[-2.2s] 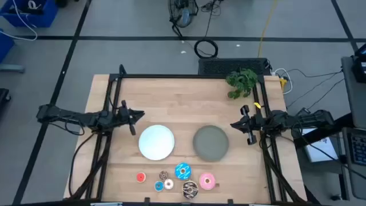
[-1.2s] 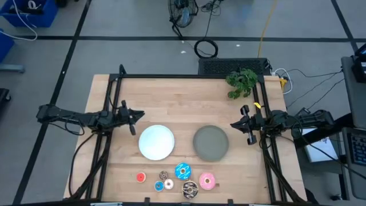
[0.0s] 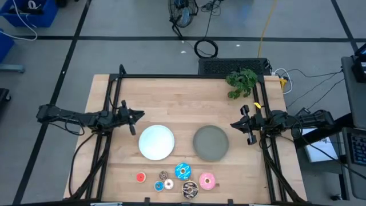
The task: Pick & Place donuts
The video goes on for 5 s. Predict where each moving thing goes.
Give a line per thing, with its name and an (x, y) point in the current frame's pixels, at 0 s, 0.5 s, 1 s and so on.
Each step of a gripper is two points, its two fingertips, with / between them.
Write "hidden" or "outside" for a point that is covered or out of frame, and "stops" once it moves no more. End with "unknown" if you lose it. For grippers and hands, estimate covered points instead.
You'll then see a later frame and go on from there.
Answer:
robot's right gripper: (229, 127)/(229, 127) (229, 127)/(229, 127) (229, 127)/(229, 127) (229, 127)/(229, 127) (229, 127)/(229, 127) (229, 127)/(229, 127) (229, 127)/(229, 127) (229, 127)/(229, 127) (232, 125)/(232, 125) (214, 148)/(214, 148) (203, 172)/(203, 172)

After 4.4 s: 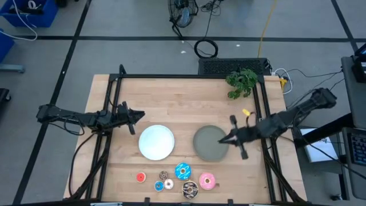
large pink donut: (207, 181) (207, 181) (207, 181) hidden hidden (207, 181) (207, 181) (207, 181) (207, 181) (207, 152) (207, 131)
robot's right gripper: (218, 143)/(218, 143) (204, 167)/(204, 167) (206, 171)/(206, 171) (205, 177)/(205, 173) (206, 181)/(204, 171) (206, 180)/(205, 171) (207, 179)/(205, 171) (207, 178)/(206, 176) (206, 178)/(206, 177) (207, 145)/(207, 144) (208, 129)/(208, 129)

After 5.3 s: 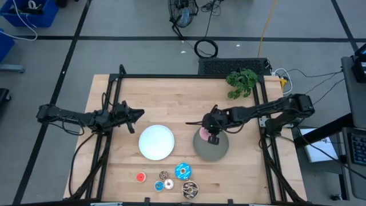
robot's right gripper: (207, 130)/(207, 130) (207, 133)/(207, 133) (206, 134)/(206, 133) (206, 135)/(207, 130) (205, 135)/(207, 128) (205, 134)/(206, 126) (206, 147)/(206, 146) (198, 171)/(198, 171) (196, 179)/(196, 179) (191, 186)/(191, 186) (190, 181)/(190, 181)

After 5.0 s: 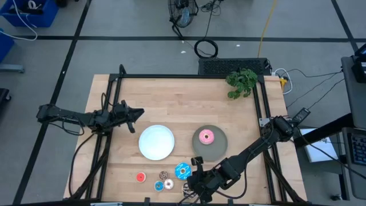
robot's right gripper: (190, 181)/(190, 181) (183, 171)/(183, 171) (177, 153)/(177, 153) (180, 164)/(180, 164) (178, 164)/(178, 164) (178, 166)/(178, 166) (181, 173)/(180, 167) (180, 171)/(178, 161) (182, 171)/(181, 162) (182, 171)/(180, 162) (183, 168)/(183, 167)

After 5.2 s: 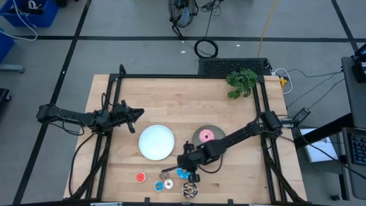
large blue donut: (185, 171) (196, 168) (207, 166) (212, 158) (220, 144) (221, 145) (220, 146) (219, 146) stops
robot's right gripper: (183, 169)/(183, 168) (198, 168)/(198, 167) (206, 163)/(206, 162) (212, 153)/(212, 153) (219, 140)/(219, 140) (219, 141)/(219, 141) (218, 144)/(218, 144) (218, 144)/(218, 142) (217, 146)/(219, 141) (216, 147)/(218, 140) (214, 143)/(216, 136)

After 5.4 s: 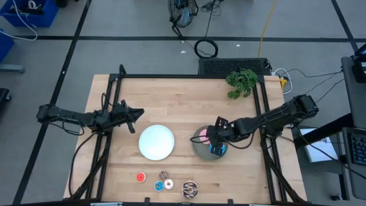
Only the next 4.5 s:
robot's right gripper: (210, 141)/(211, 135) (212, 141)/(212, 140) (213, 143)/(213, 143) (211, 141)/(211, 141) (198, 157)/(198, 157) (188, 181)/(188, 181) (185, 187)/(185, 187) (186, 190)/(182, 183) (187, 189)/(183, 179) (189, 188)/(186, 179)

